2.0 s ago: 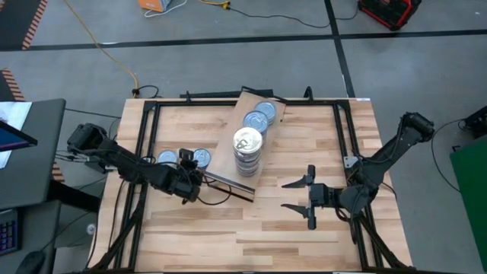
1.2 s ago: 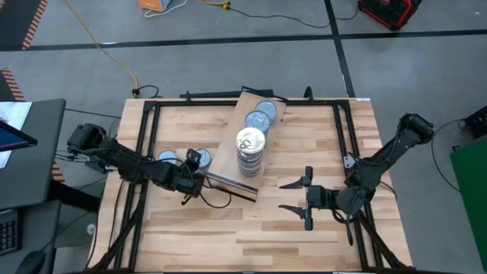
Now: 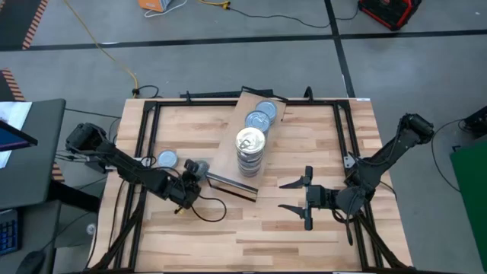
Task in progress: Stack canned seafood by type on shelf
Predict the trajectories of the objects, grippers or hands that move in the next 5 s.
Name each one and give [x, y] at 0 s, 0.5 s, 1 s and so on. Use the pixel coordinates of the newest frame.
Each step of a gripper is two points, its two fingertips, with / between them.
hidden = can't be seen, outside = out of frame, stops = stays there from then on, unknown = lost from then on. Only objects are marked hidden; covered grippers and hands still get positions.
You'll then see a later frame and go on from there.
blue-labelled tuna can: [200, 168] [198, 179] [198, 180] [197, 180] hidden hidden hidden hidden [212, 231] [231, 220] [243, 216]
robot's left gripper: [198, 179]/[197, 180] [193, 196]/[192, 198] [194, 196]/[193, 199] [195, 176]/[193, 189] [196, 169]/[192, 182] [198, 174]/[193, 186] [191, 180]/[188, 186] [191, 196]/[189, 203] [222, 223]/[218, 231] [231, 213]/[230, 222] [241, 213]/[242, 222]
robot's right gripper: [279, 204]/[280, 186] [279, 204]/[280, 187] [279, 205]/[280, 187] [278, 205]/[279, 187] [278, 205]/[279, 187] [278, 206]/[279, 188] [278, 204]/[279, 187] [278, 205]/[279, 187] [272, 213]/[272, 195] [257, 215]/[258, 198] [253, 214]/[255, 197]

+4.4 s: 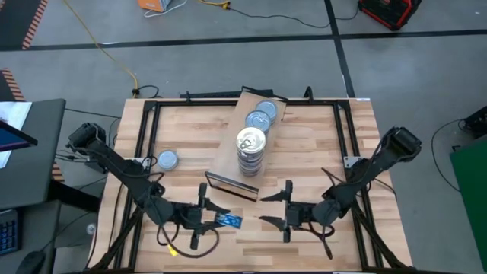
blue-labelled tuna can: [228, 221] [243, 216] [247, 216] [249, 214] [254, 212] [265, 204] [287, 174] [291, 136] [274, 121] [261, 116] [262, 115]
robot's left gripper: [230, 213]/[229, 222] [241, 212]/[242, 221] [243, 213]/[244, 222] [249, 207]/[250, 216] [249, 207]/[250, 217] [241, 205]/[242, 224] [229, 215]/[227, 231] [223, 220]/[221, 236] stops
robot's right gripper: [259, 215]/[260, 198] [253, 214]/[255, 196] [252, 215]/[253, 198] [253, 218]/[254, 200] [254, 215]/[254, 205] [267, 210]/[268, 199] [288, 182]/[290, 173] [297, 140]/[298, 135] [274, 120]/[275, 118] [263, 115]/[266, 113] [262, 117]/[265, 115]

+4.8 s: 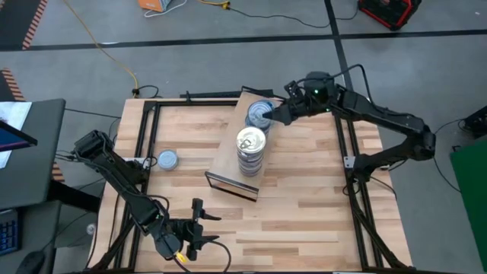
blue-labelled tuna can: [261, 114] [262, 116] [263, 117] [264, 117] [265, 117] [264, 118] [264, 119] [264, 119] [263, 121] [263, 122] [267, 132]
robot's right gripper: [262, 116]/[265, 114] [263, 121]/[267, 119] [263, 122]/[267, 119] [266, 124]/[270, 121] [266, 124]/[270, 121] [266, 126]/[270, 123] [266, 125]/[270, 122] [266, 125]/[271, 123] [266, 126]/[271, 125] stops

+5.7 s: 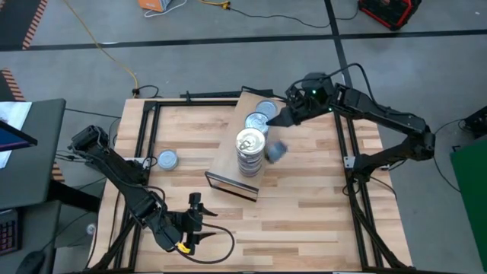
blue-labelled tuna can: [275, 151] [342, 206] hidden hidden hidden [282, 190] [279, 190] [281, 189] [287, 188] [293, 186] hidden
robot's right gripper: [266, 123]/[271, 122] [309, 180]/[314, 170] [329, 228]/[333, 218] [339, 219]/[343, 212] [323, 219]/[326, 213] [288, 198]/[291, 193] [287, 192]/[290, 187] [292, 189]/[295, 185] [299, 192]/[303, 188] [299, 198]/[299, 190] [298, 193]/[293, 174]

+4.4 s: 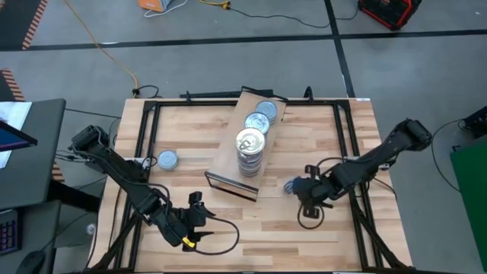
blue-labelled tuna can: [293, 186] hidden hidden hidden [297, 171] [284, 140] [265, 121] [259, 118] stops
robot's left gripper: [215, 217]/[214, 233] [216, 215]/[215, 231] [215, 215]/[213, 230] [214, 215]/[212, 230] [214, 215]/[212, 230] [214, 214]/[213, 229] [214, 215]/[212, 230] [212, 218]/[210, 233] [212, 218]/[210, 233] [211, 217]/[210, 232] [199, 208]/[198, 223]
robot's right gripper: [298, 197]/[299, 191] [295, 195]/[292, 176] [304, 186]/[297, 170] [303, 185]/[300, 178] [301, 175]/[302, 167] [291, 136]/[293, 131] [266, 121]/[269, 118] [263, 116]/[266, 114] [262, 120]/[267, 116] [269, 118]/[274, 114] [286, 151]/[291, 141]

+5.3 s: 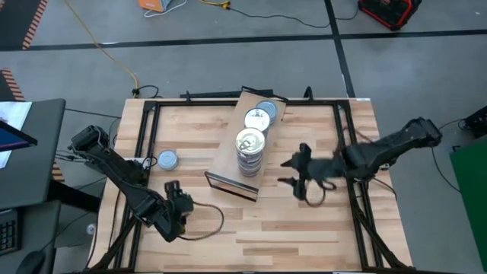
blue-labelled tuna can: [167, 160] [167, 160] [167, 160] [168, 160] [169, 163] [171, 168] [174, 173] [172, 181] [170, 181] [170, 181] hidden
robot's left gripper: [188, 200]/[190, 214] [168, 170]/[173, 181] [166, 155]/[170, 166] [165, 156]/[170, 166] [167, 163]/[171, 174] [168, 168]/[173, 178] [173, 177]/[174, 185] [172, 187]/[173, 195] [175, 199]/[175, 208] [181, 191]/[178, 202] [178, 178]/[176, 193]
robot's right gripper: [278, 179]/[281, 165] [288, 189]/[291, 173] stops

